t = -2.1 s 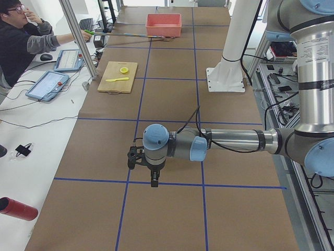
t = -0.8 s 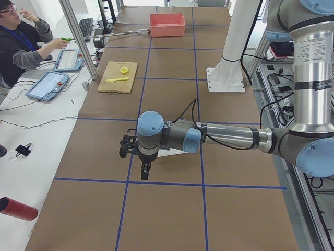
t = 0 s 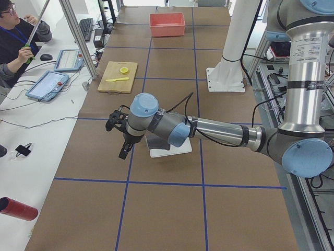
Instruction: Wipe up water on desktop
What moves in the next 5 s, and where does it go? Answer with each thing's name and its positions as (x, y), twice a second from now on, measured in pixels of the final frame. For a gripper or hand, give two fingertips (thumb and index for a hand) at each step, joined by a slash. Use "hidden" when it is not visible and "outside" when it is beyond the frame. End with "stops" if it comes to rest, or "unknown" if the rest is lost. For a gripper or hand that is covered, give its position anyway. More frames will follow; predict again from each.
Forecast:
dark gray cloth: (158, 142) (158, 142) (158, 142) (158, 142) (158, 142) (158, 142) (158, 142) (158, 142) (157, 142) (156, 141) (149, 133)
reacher stick with green handle: (39, 22) (50, 23) (62, 23) (66, 25) (67, 26) (68, 26) stops
hand on the left: (28, 20)/(25, 18) (37, 28)/(37, 27) (47, 36)/(50, 35) (50, 39)/(54, 39) (46, 42)/(48, 43) (39, 46)/(38, 47) (32, 49)/(29, 51) outside outside outside (29, 45)/(27, 45)
hand on the right: (29, 49)/(33, 53) (38, 44)/(42, 48) (48, 38)/(52, 42) (52, 37)/(56, 41) (51, 42)/(55, 45) (47, 49)/(53, 50) (45, 55)/(51, 54) (56, 42)/(61, 44) (61, 36)/(65, 38) (57, 40)/(62, 42) (48, 39)/(52, 39)
robot's left gripper: (123, 156)/(132, 140) (134, 148)/(140, 132) (152, 148)/(153, 132) (156, 148)/(157, 134) (156, 145)/(157, 137) (156, 144)/(157, 138) (156, 144)/(157, 138) (156, 141)/(157, 140) (156, 140)/(156, 140) (157, 137)/(157, 137) (147, 130)/(147, 130)

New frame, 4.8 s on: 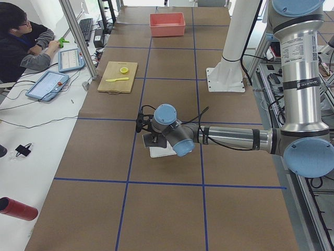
dark gray cloth: (155, 140) (142, 123) (129, 106) (128, 89) (134, 75) (142, 63) (149, 55) (156, 54) (159, 55) (161, 56) (163, 58)
hand on the left: (31, 50)/(29, 53) (27, 38)/(26, 36) (23, 25)/(23, 19) outside outside outside outside outside outside outside outside
hand on the right: (55, 42)/(59, 43) (38, 36)/(42, 32) (20, 29)/(25, 22) (17, 28)/(22, 16) (15, 29)/(19, 18) (13, 31)/(16, 22) (17, 33)/(21, 25) (18, 33)/(20, 22) stops
robot's left gripper: (153, 134)/(153, 134) (139, 122)/(139, 121) (128, 100)/(128, 100) (128, 81)/(128, 81) (134, 67)/(134, 67) (143, 54)/(143, 54) (149, 48)/(149, 48) (156, 46)/(156, 46) (163, 45)/(163, 45) stops
robot's right gripper: (165, 7)/(164, 2) (163, 7)/(162, 2) (160, 11)/(157, 7) (157, 24)/(152, 20) (155, 41)/(150, 37) (161, 52)/(155, 47) (166, 59)/(160, 53) (166, 60)/(160, 54) (166, 60)/(160, 54) (163, 59)/(161, 57) (162, 56)/(161, 56)

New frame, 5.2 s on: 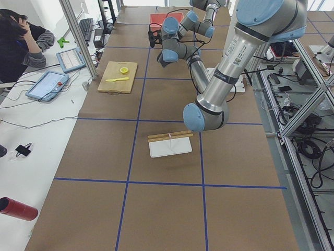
dark gray cloth: (164, 58) (161, 54) (159, 50) (158, 46) (158, 43) (160, 46) (162, 48) (164, 54) (164, 64) (165, 74) (167, 66)
robot's left gripper: (162, 48)/(162, 47) (150, 63)/(150, 49) (133, 82)/(137, 69) (118, 112)/(127, 102) (112, 159)/(124, 145) (126, 189)/(133, 168) (133, 187)/(136, 167) stops
robot's right gripper: (160, 55)/(160, 55) (156, 51)/(155, 51) (151, 47)/(151, 47) (150, 43)/(150, 42) (156, 37)/(155, 37) (163, 32)/(163, 32) (164, 38)/(164, 38) (167, 56)/(167, 55) (166, 69)/(166, 69) (169, 74)/(169, 73) (173, 59)/(173, 59)

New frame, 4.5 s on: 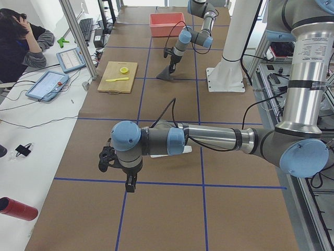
dark gray cloth: (165, 74) (167, 66) (169, 58) (171, 53) (167, 62) (164, 70) (164, 70) (166, 65) (166, 57) (167, 49) (167, 53)
robot's right gripper: (169, 74)/(169, 73) (173, 59)/(173, 59) (175, 48)/(175, 48) (174, 48)/(174, 48) (170, 60)/(170, 59) (166, 71)/(166, 71) (168, 71)/(168, 71) (169, 61)/(169, 61) (171, 46)/(171, 46) (170, 40)/(170, 40) (163, 52)/(163, 52)

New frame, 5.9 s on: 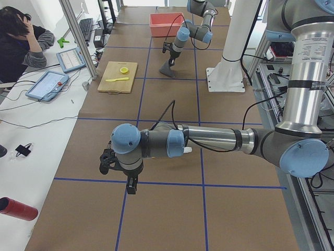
dark gray cloth: (167, 70) (167, 60) (167, 55) (164, 57) (162, 60) (160, 57) (161, 50) (161, 43) (166, 27) (172, 15) (176, 9)
robot's left gripper: (134, 189)/(137, 168) (134, 189)/(137, 168) (134, 190)/(137, 169) (134, 190)/(137, 169) (134, 190)/(137, 169) (134, 189)/(137, 169) (133, 187)/(135, 167) (133, 183)/(136, 163) stops
robot's right gripper: (169, 67)/(169, 66) (170, 58)/(170, 58) (170, 44)/(170, 43) (168, 41)/(168, 40) (160, 53)/(160, 52) (159, 67)/(159, 67) (157, 67)/(157, 67) (160, 45)/(160, 45) (168, 23)/(168, 23) (174, 6)/(173, 6) (177, 4)/(176, 4)

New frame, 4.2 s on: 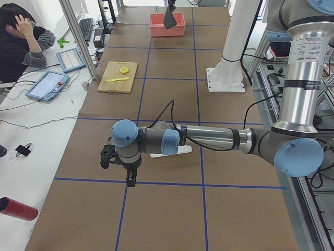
dark gray cloth: (170, 19) (174, 11) (176, 11) (175, 17) (174, 21) stops
robot's right gripper: (170, 15)/(170, 15) (177, 3)/(177, 3) (175, 6)/(175, 6) (175, 8)/(175, 8) (176, 10)/(174, 7) (178, 13)/(175, 9) (172, 14)/(171, 10) (170, 15)/(170, 11) (168, 11)/(168, 6) (169, 7)/(169, 3) (170, 6)/(170, 2)

